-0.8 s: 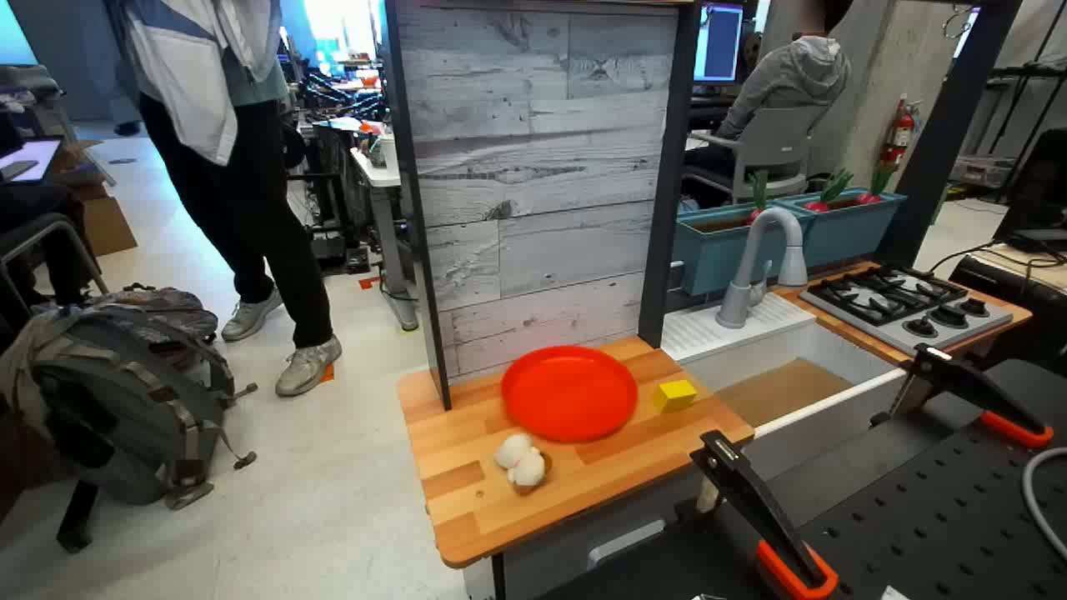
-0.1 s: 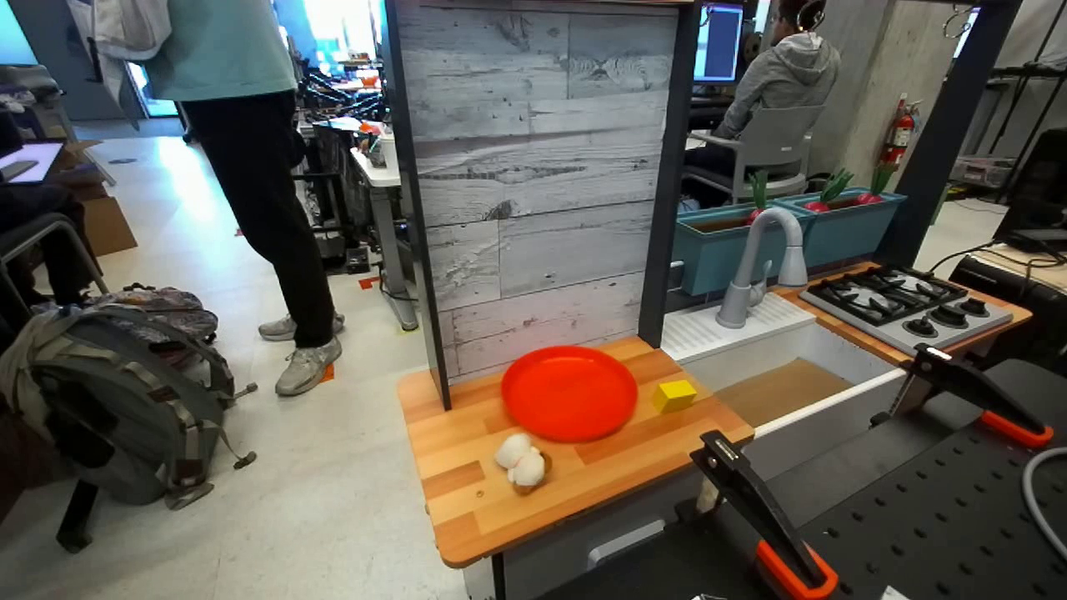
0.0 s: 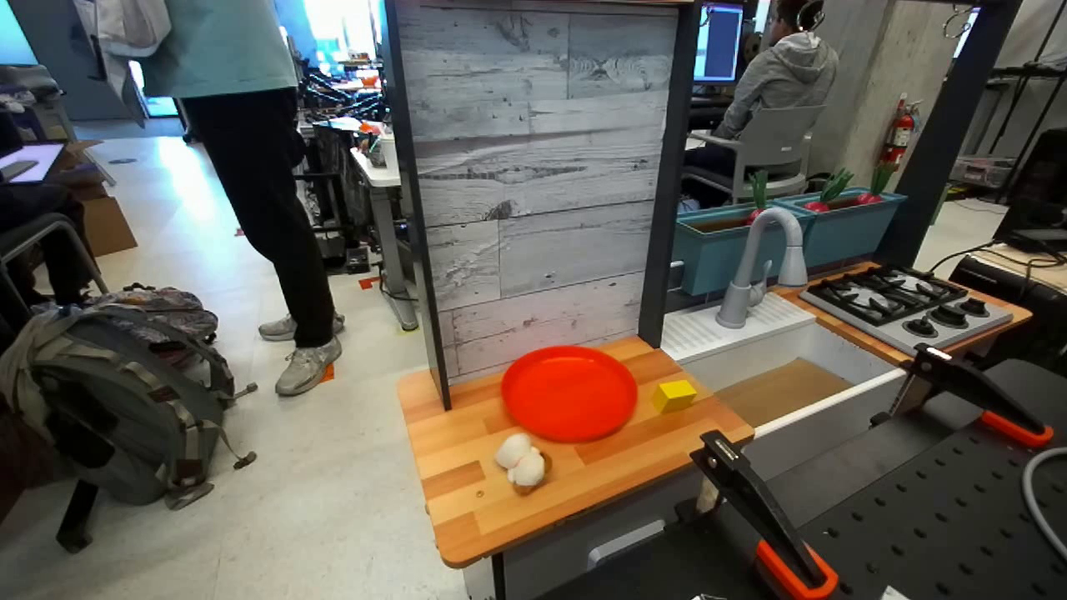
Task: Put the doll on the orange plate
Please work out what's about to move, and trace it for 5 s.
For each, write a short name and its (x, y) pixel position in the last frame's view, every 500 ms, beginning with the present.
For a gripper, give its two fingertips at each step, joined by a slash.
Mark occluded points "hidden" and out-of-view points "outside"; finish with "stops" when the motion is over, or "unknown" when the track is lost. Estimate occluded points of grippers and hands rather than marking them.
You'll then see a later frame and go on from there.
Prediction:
small white and brown plush doll: (522, 462) (522, 462) (522, 462) (522, 462) (522, 462) (522, 462) (522, 462) (522, 462) (523, 460) (520, 454) (530, 425)
gripper: outside outside (910, 80)/(793, 80) (708, 231)/(608, 236) (620, 351)/(532, 364) (616, 360)/(530, 374) (609, 398)/(525, 414) (576, 425)/(496, 441) (554, 455)/(501, 468) (533, 463)/(518, 466) (531, 425)/(519, 427)

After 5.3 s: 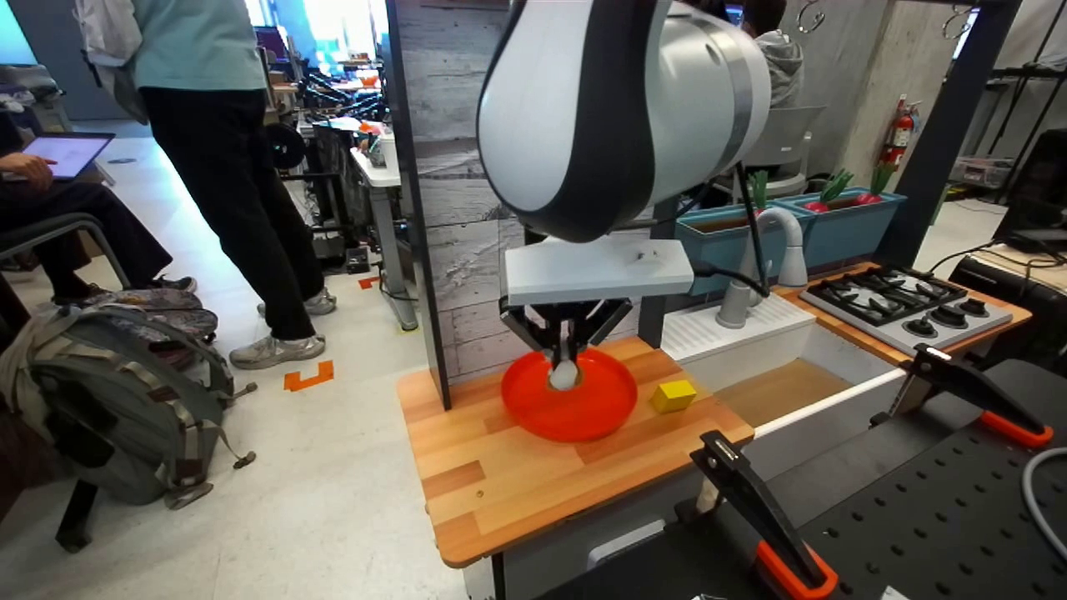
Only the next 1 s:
small white and brown plush doll: (563, 367) (593, 355) (584, 382)
gripper: (567, 368)/(556, 369) (599, 356)/(590, 356) (595, 384)/(576, 385)

